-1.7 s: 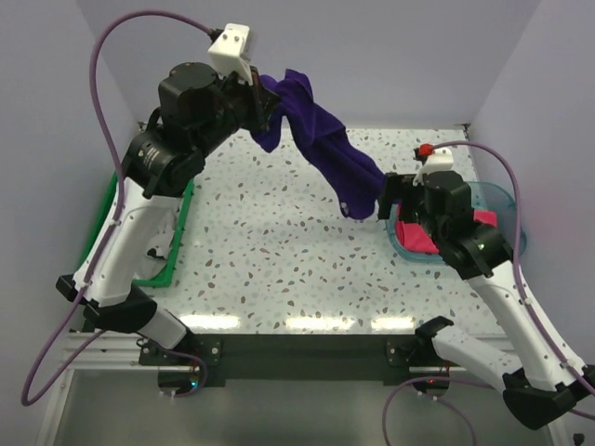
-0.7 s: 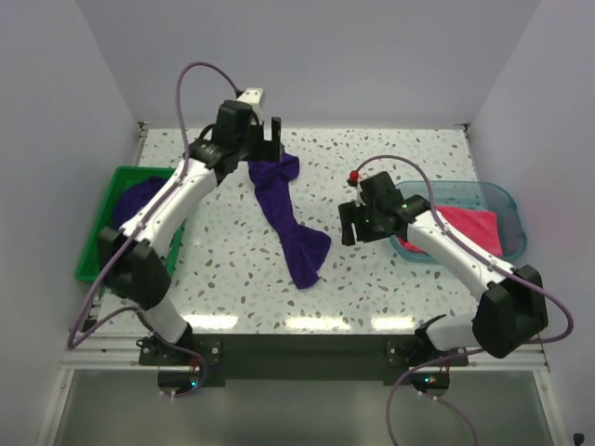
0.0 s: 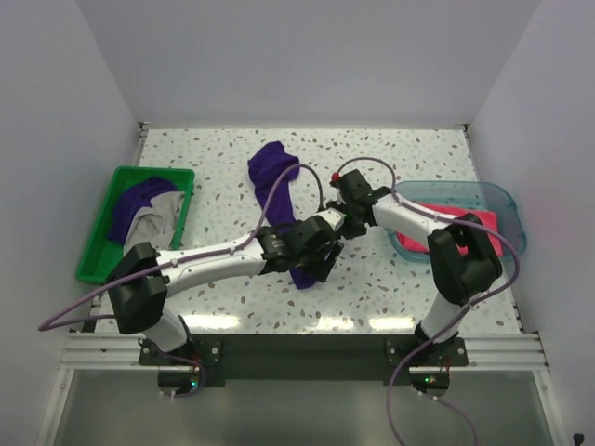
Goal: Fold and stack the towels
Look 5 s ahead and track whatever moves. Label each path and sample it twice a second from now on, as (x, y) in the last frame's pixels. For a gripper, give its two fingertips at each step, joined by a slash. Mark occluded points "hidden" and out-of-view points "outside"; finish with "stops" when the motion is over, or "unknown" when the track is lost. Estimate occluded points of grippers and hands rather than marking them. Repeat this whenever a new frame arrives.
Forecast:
purple towel: (287, 213) (287, 209) (286, 206) (285, 203) (285, 203) (288, 203) (292, 205) (289, 221) (289, 219) (287, 204) (285, 189)
robot's left gripper: (304, 256)/(327, 271) (310, 273)/(326, 287) (310, 278)/(310, 278) (291, 242)/(291, 242) (273, 236)/(273, 236) (237, 154)/(237, 154) (248, 252)/(248, 252) (245, 265)/(245, 265) (244, 265)/(244, 265) (244, 261)/(244, 261) (246, 198)/(246, 198)
robot's right gripper: (332, 239)/(344, 237) (329, 232)/(342, 232) (327, 235)/(340, 235) (323, 236)/(337, 237) (325, 242)/(326, 242) (342, 152)/(342, 152) (347, 240)/(347, 240) (341, 261)/(353, 259) (335, 264)/(340, 264) (324, 266)/(333, 266) (324, 214)/(324, 214)

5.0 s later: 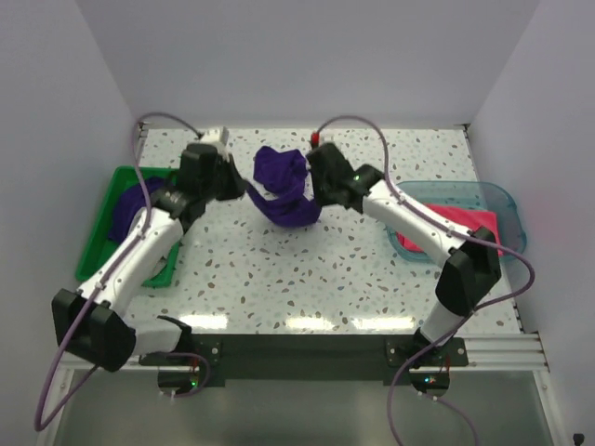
purple towel: (284, 188) (291, 173) (298, 159) (301, 163) (303, 169) (303, 198) (303, 212) (303, 217) (303, 223) stops
robot's left gripper: (247, 183)/(247, 183) (201, 31)/(201, 31) (194, 41)/(194, 41) (205, 25)/(205, 25) (234, 70)/(234, 70) (250, 151)/(250, 151) (251, 214)/(251, 214) (248, 205)/(248, 205) (255, 256)/(255, 256) (255, 248)/(255, 248) (254, 250)/(254, 250)
robot's right gripper: (322, 198)/(322, 198) (393, 56)/(393, 56) (404, 55)/(404, 55) (379, 41)/(379, 41) (361, 68)/(361, 68) (356, 154)/(356, 154) (355, 214)/(355, 214) (354, 205)/(354, 205) (354, 251)/(354, 251) (356, 239)/(356, 239) (363, 247)/(363, 247)

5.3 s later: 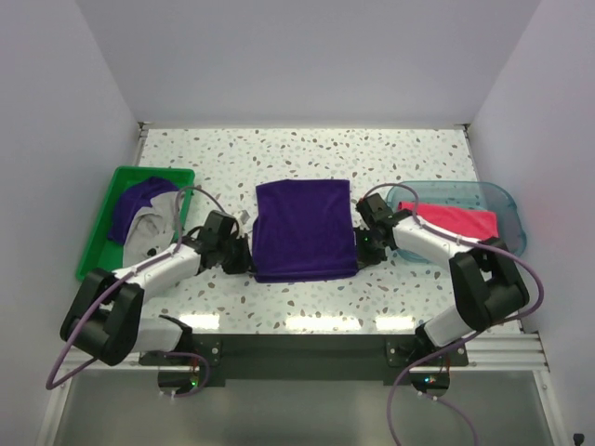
purple towel: (304, 230) (303, 230) (303, 222) (301, 193) (303, 212) (302, 226) (303, 230) (304, 233) (306, 235) stops
robot's left gripper: (256, 271)/(256, 271) (255, 263)/(255, 263) (249, 158)/(249, 158) (246, 89)/(246, 89) (249, 133)/(249, 133) (243, 203)/(243, 203) (250, 249)/(250, 249) (252, 228)/(252, 228) (258, 275)/(258, 275) (257, 243)/(257, 243) (252, 267)/(252, 267)
robot's right gripper: (358, 267)/(358, 267) (357, 264)/(357, 264) (356, 163)/(356, 163) (358, 104)/(358, 104) (359, 134)/(359, 134) (356, 210)/(356, 210) (356, 240)/(356, 240) (364, 217)/(364, 217) (364, 265)/(364, 265) (364, 248)/(364, 248) (363, 270)/(363, 270)

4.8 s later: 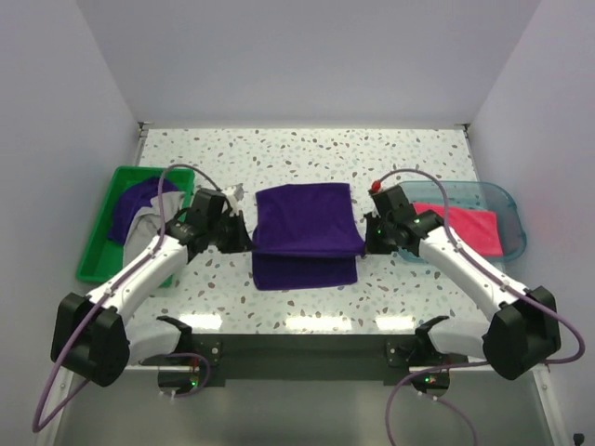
purple towel: (306, 237) (304, 240) (303, 240) (302, 241) (302, 241) (302, 241) (301, 241) (301, 241) (302, 245) stops
robot's left gripper: (253, 248)/(253, 248) (252, 277)/(252, 277) (250, 241)/(250, 241) (248, 277)/(248, 277) (242, 278)/(250, 277) (238, 261)/(251, 260) (259, 269)/(263, 269) (257, 278)/(258, 278) (244, 286)/(252, 283) (235, 214)/(252, 208) (250, 200)/(265, 195)
robot's right gripper: (365, 251)/(365, 251) (359, 279)/(359, 279) (359, 256)/(359, 256) (354, 283)/(354, 283) (356, 284)/(366, 285) (339, 270)/(346, 269) (331, 286)/(335, 284) (334, 292)/(339, 291) (343, 298)/(350, 295) (339, 216)/(347, 215) (339, 203)/(351, 202)

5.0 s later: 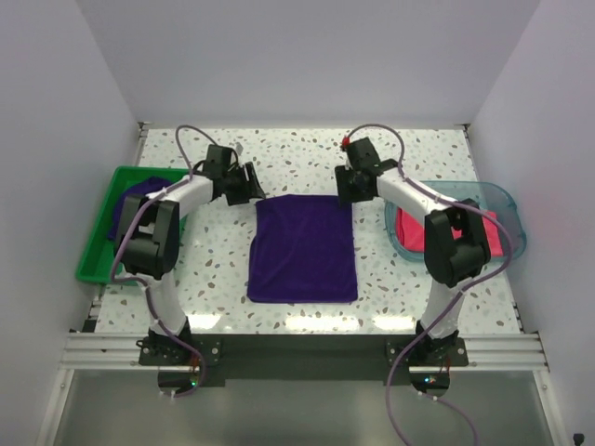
robot's left gripper: (250, 201)/(265, 196) (252, 183)/(267, 189) (259, 191)/(269, 197) (264, 192)/(274, 199) (265, 195)/(274, 202) (269, 199)/(274, 203) (269, 201)/(274, 206) (259, 205)/(266, 212) (260, 207)/(260, 207) (247, 196)/(252, 200) (243, 181)/(261, 194)
robot's right gripper: (340, 201)/(353, 200) (350, 193)/(361, 186) (345, 195)/(353, 188) (343, 204)/(351, 197) (346, 203)/(348, 201) stops

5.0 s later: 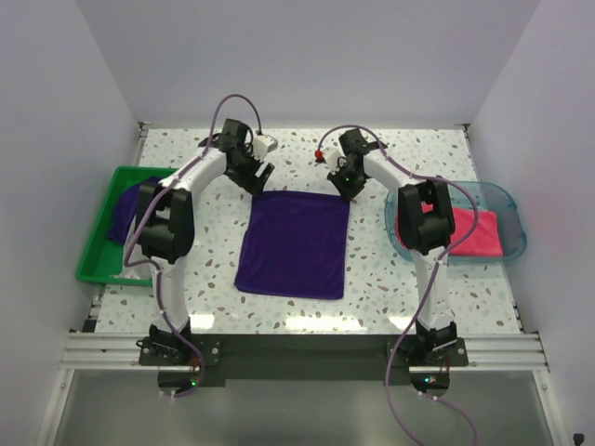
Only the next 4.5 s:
purple towel: (295, 245) (295, 245) (295, 245) (300, 232) (296, 145) (293, 167) (291, 209) (295, 205) stops
robot's left gripper: (244, 182)/(262, 195) (256, 193)/(268, 202) (262, 194)/(267, 199) (262, 192)/(262, 192) (240, 103)/(240, 103) (234, 138)/(234, 138) (238, 146)/(238, 146) (247, 166)/(249, 167) (227, 153)/(254, 153) (222, 184)/(250, 180)
robot's right gripper: (345, 202)/(345, 202) (344, 202)/(345, 202) (345, 202)/(345, 202) (343, 186)/(343, 186) (352, 109)/(353, 108) (357, 144)/(357, 144) (349, 148)/(349, 148) (342, 162)/(342, 161) (339, 148)/(357, 139) (348, 179)/(356, 179)

